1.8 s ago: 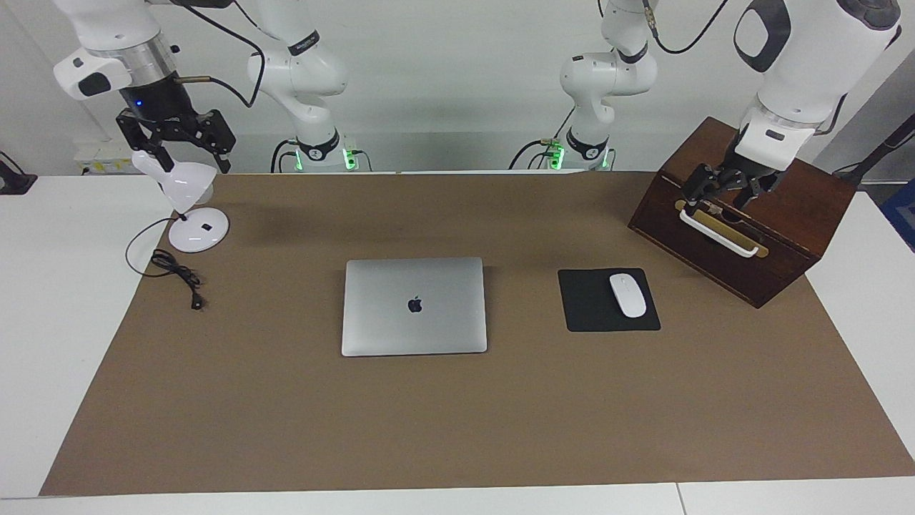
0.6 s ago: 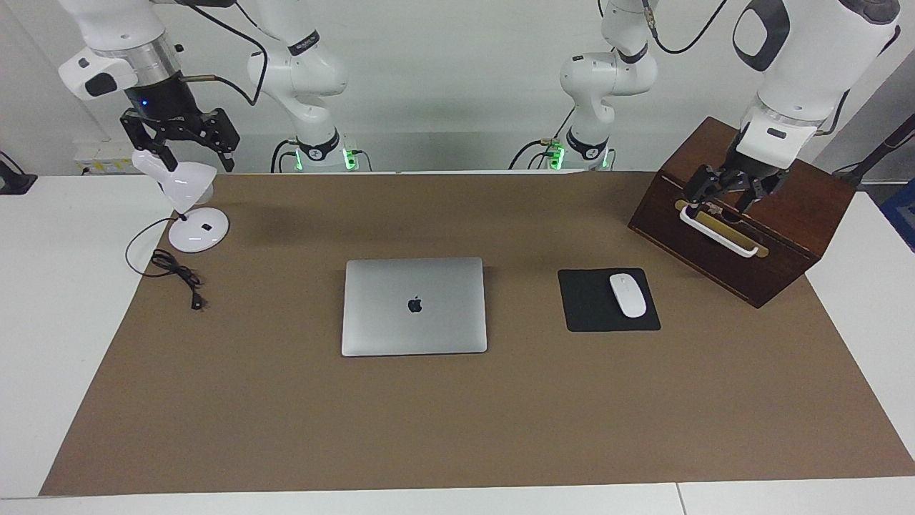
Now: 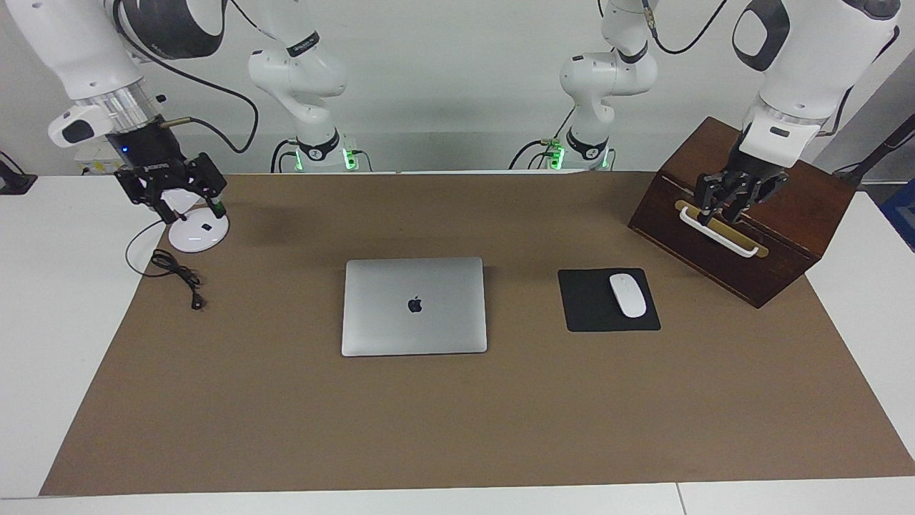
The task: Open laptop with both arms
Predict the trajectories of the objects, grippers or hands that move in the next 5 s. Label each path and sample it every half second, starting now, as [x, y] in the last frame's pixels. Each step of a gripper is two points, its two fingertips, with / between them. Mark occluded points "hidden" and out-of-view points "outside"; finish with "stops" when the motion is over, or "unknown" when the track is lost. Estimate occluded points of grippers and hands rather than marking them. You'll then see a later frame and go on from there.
robot's left gripper: [700, 218]/[726, 214] [717, 236]/[718, 236] [675, 254]/[675, 254] [588, 250]/[588, 250] [540, 244]/[540, 244] [506, 251]/[507, 251] [498, 250]/[499, 250] [490, 262]/[490, 262] [480, 276]/[481, 276] [472, 281]/[472, 281] [472, 281]/[472, 281]
robot's right gripper: [173, 221]/[221, 215] [233, 246]/[263, 243] [317, 243]/[334, 245] [371, 227]/[383, 231] [387, 234]/[400, 242] [396, 247]/[408, 257] [397, 264]/[410, 274] [401, 270]/[415, 280] [402, 271]/[415, 280] [403, 272]/[416, 281] [409, 284]/[421, 290]

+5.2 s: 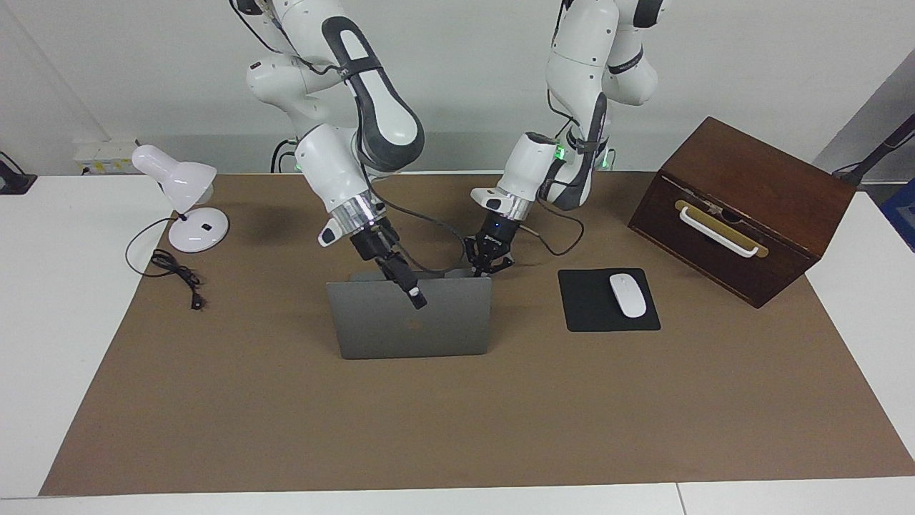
robot's left gripper: [472, 281]/[472, 281] [472, 281]/[472, 281] [472, 281]/[472, 281] [483, 285]/[483, 285] [522, 272]/[523, 272] [582, 260]/[582, 260] [668, 230]/[669, 230] [688, 214]/[708, 212] [698, 198]/[740, 191] stops
robot's right gripper: [411, 297]/[422, 302] [399, 323]/[408, 329] [419, 316]/[429, 316] [415, 255]/[438, 220] [282, 277]/[331, 246] [257, 281]/[311, 262] [211, 234]/[268, 228] [160, 204]/[213, 206] [181, 207]/[231, 208] [175, 200]/[227, 202] [168, 187]/[222, 189]

